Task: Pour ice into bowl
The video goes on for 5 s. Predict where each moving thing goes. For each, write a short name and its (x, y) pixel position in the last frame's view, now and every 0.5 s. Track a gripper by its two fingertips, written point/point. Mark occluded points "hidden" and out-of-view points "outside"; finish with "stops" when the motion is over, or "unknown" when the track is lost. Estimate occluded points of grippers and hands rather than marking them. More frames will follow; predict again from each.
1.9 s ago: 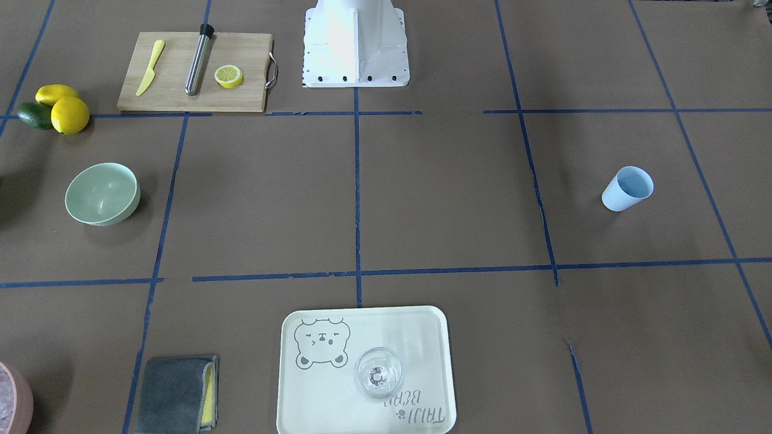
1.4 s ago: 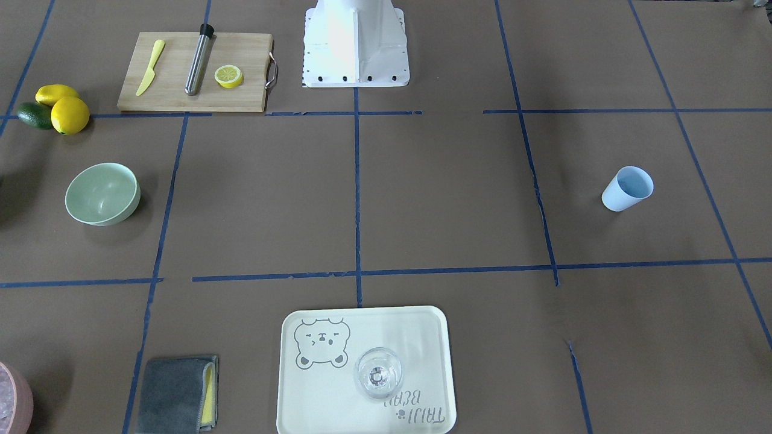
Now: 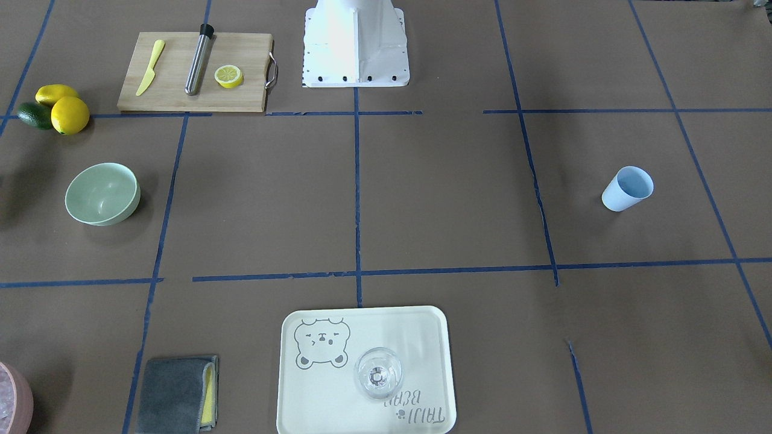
green bowl: (103, 194) (103, 194) (103, 194) (112, 193) (143, 190) (231, 186) (325, 180) (414, 180) (458, 189) stops
robot's right gripper: outside (20, 189)/outside (85, 203)/(41, 226) (102, 210)/(73, 227) (100, 213)/(98, 214) (172, 206)/(171, 207) (299, 200)/(297, 201) (396, 193)/(394, 193) (428, 197)/(426, 197) (435, 197)/(416, 200) (410, 219)/(363, 228)

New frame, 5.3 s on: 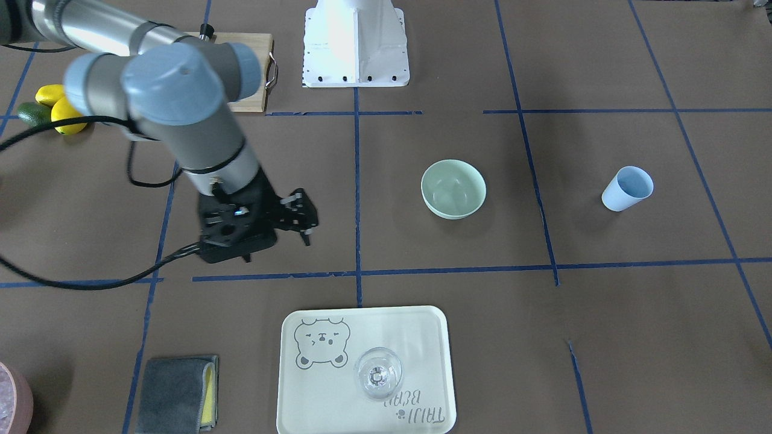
robot's left gripper: outside outside outside outside/(738, 193) (659, 194)/(610, 183) (645, 165)/(600, 165) (664, 162)/(623, 168) (642, 180)/(603, 185) (643, 180)/(603, 184) (669, 169)/(628, 172) (664, 170)/(622, 172)
robot's right gripper: (319, 240)/(266, 255) (84, 255)/(18, 284) outside outside outside stops

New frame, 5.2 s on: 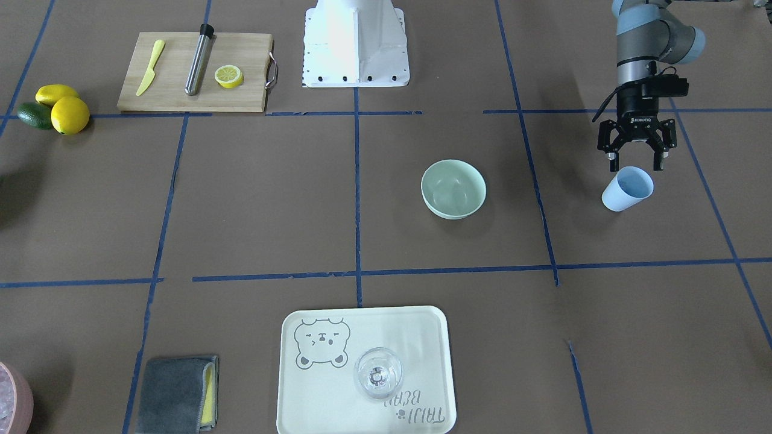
light blue cup: (627, 189) (627, 189) (627, 190) (628, 190) (629, 191) (629, 192) (627, 193) (622, 186) (594, 184) (561, 184) (535, 185)
ice cubes: hidden hidden hidden hidden hidden hidden (621, 195) (620, 189) (592, 187) (559, 187) hidden
robot's left gripper: (657, 171)/(616, 172) (648, 175)/(608, 175) (638, 183)/(598, 183) (647, 187)/(607, 189) (650, 193)/(611, 195) (646, 201)/(608, 203) (638, 206)/(603, 208) (632, 204)/(601, 202) (614, 195)/(578, 191) (576, 202)/(540, 198) (556, 208)/(523, 205)

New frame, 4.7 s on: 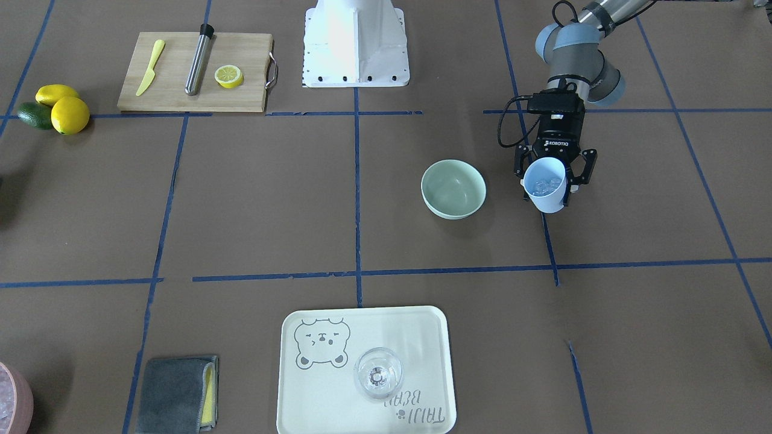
light blue cup: (545, 184) (526, 186) (507, 187) (500, 187) (500, 186) (507, 183) (504, 179) (500, 175) (491, 167) (482, 158) (492, 155)
ice cubes: (544, 187) hidden hidden hidden hidden (461, 188) (454, 192) (446, 195) stops
robot's left gripper: (563, 205)/(528, 201) (555, 209)/(524, 207) (526, 204)/(504, 206) (508, 202)/(496, 206) (506, 199)/(502, 205) (512, 194)/(515, 202) (505, 189)/(512, 198) (503, 186)/(510, 195) (500, 170)/(495, 182) (490, 170)/(465, 172) (498, 176)/(465, 169)

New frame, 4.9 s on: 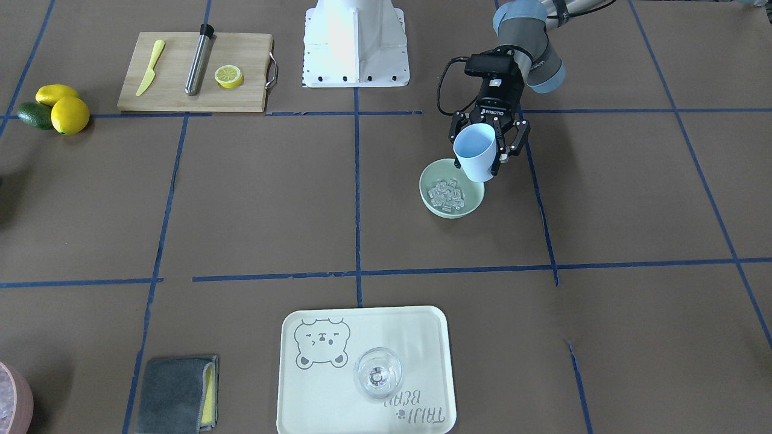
light blue cup: (475, 152) (543, 165) (597, 176) (620, 184) (643, 193) stops
robot's left gripper: (492, 174)/(460, 168) (543, 187)/(509, 181) (615, 195)/(583, 193) (642, 205)/(614, 206) (651, 207)/(623, 210) (649, 208)/(622, 210) (656, 201)/(619, 204) (665, 186)/(624, 183) (699, 188)/(651, 181) outside/(733, 181) outside

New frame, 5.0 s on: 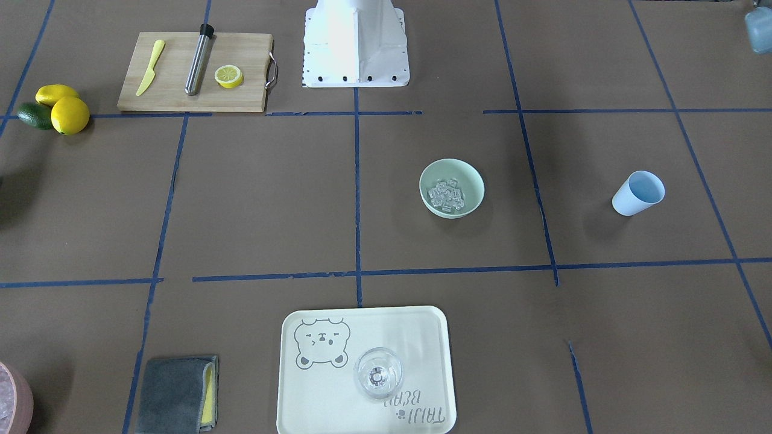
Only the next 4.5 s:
robot's right gripper: outside outside outside outside outside outside outside outside outside (126, 184)/(69, 212)

